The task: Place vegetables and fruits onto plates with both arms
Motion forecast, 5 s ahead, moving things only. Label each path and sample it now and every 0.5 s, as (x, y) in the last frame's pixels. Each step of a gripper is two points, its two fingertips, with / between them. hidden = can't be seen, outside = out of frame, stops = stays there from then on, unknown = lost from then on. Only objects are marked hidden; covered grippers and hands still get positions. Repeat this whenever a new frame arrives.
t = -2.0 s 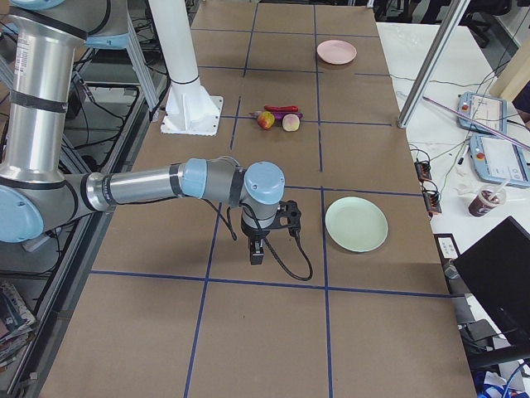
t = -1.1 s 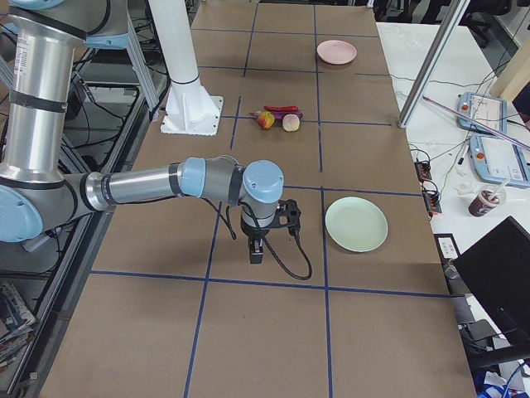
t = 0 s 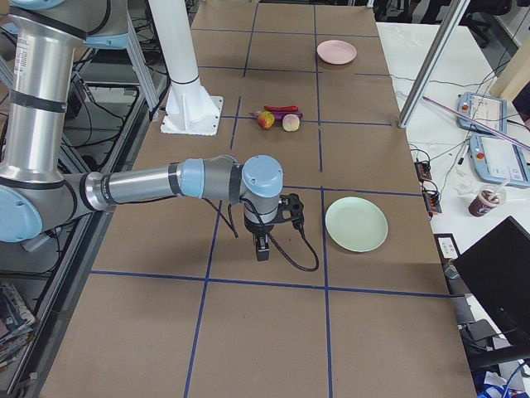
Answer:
robot's right gripper: (256, 226)/(261, 255) (257, 222)/(262, 250) (268, 203)/(272, 230) (279, 167)/(275, 189) (270, 125)/(261, 143) (268, 102)/(259, 116) (272, 103)/(264, 115) (271, 110)/(263, 121) (270, 113)/(262, 123) stops

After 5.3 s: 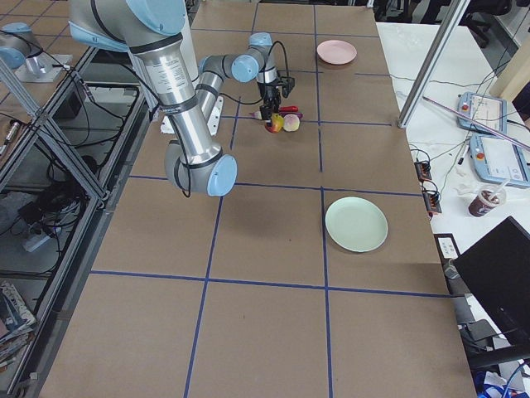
red-yellow pomegranate: (274, 124) (298, 139) (340, 183) (354, 207) (355, 220) (353, 220) (344, 219) (346, 227) (352, 238) stops
robot's left gripper: outside outside outside outside outside/(284, 3) (297, 16)/(295, 22) (289, 51)/(287, 56) (268, 85)/(265, 93) (266, 100)/(264, 110) (265, 106)/(263, 116) (264, 110)/(262, 119)
robot's right gripper: (280, 119)/(274, 128) (313, 143)/(311, 153) (343, 175)/(343, 187) (355, 204)/(355, 218) (354, 211)/(354, 226) (357, 199)/(357, 219) (352, 170)/(351, 192) (340, 145)/(338, 167) (323, 126)/(321, 147) (315, 118)/(313, 138) (309, 113)/(306, 132)

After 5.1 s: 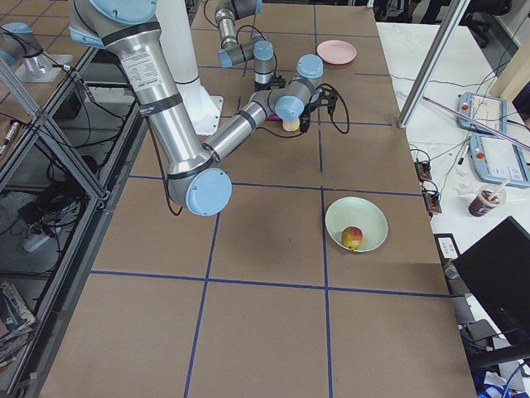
pale pink peach: (291, 123) (291, 123) (291, 123) (291, 123) (291, 123) (291, 123) (291, 123) (296, 125) (307, 130) (319, 135) (333, 154)
purple eggplant: (277, 116) (300, 92) (323, 67) (342, 46) stops
robot's left gripper: (263, 112)/(262, 119) (272, 103)/(271, 106) (297, 73)/(298, 75) (325, 53)/(327, 56) (332, 46)/(334, 49) (333, 43)/(334, 47) (333, 37)/(336, 48) (333, 36)/(336, 47) (332, 37)/(336, 47) (321, 55)/(326, 64) (301, 76)/(305, 84)
robot's right gripper: (308, 112)/(305, 131) (305, 113)/(302, 131) (300, 110)/(296, 127) (294, 109)/(288, 125) (289, 112)/(284, 127) (291, 112)/(286, 125) (295, 111)/(289, 124) (296, 115)/(290, 128) (295, 118)/(289, 130) (307, 120)/(303, 130) (337, 148)/(336, 160)

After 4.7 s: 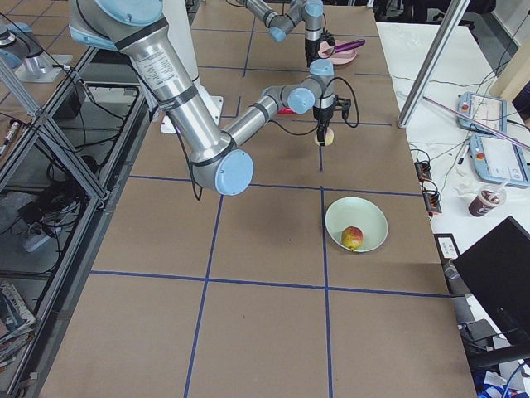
pale pink peach: (324, 137) (340, 167) (356, 198) (361, 210) (361, 214) stops
red chili pepper: (282, 109) (282, 109) (282, 109) (282, 109) (282, 109) (285, 105) (305, 84) (326, 62) (335, 53) stops
robot's left gripper: (312, 64)/(317, 73) (293, 86)/(297, 94) (281, 99)/(284, 108) (282, 105)/(284, 115) (285, 106)/(287, 116) (291, 107)/(291, 112) (317, 81)/(318, 84) (335, 55)/(337, 58) (340, 50)/(343, 53) (341, 49)/(346, 54) (332, 37)/(335, 45)
robot's right gripper: (319, 128)/(316, 139) (349, 167)/(349, 179) (360, 201)/(361, 214) (359, 208)/(359, 222) (359, 200)/(361, 217) (357, 189)/(359, 207) (349, 183)/(351, 202) (337, 181)/(339, 200) (335, 175)/(335, 195) (331, 171)/(332, 191) (316, 182)/(316, 203)

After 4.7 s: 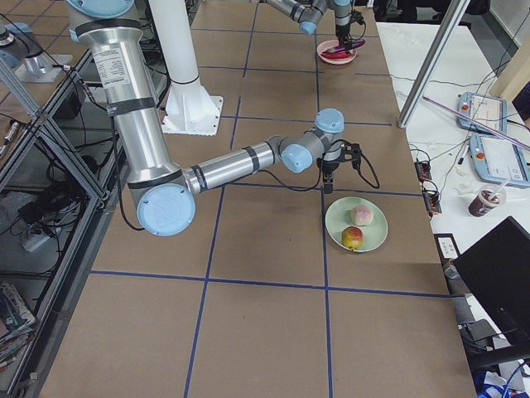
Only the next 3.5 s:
robot's left gripper: (340, 45)/(345, 53) (326, 28)/(326, 36) (316, 3)/(313, 10) outside outside stops
robot's right gripper: (325, 173)/(325, 193) (305, 191)/(304, 214) (265, 224)/(265, 252) (238, 243)/(238, 272) (236, 243)/(236, 272) (235, 243)/(235, 271) (231, 244)/(235, 273) (231, 244)/(235, 273)

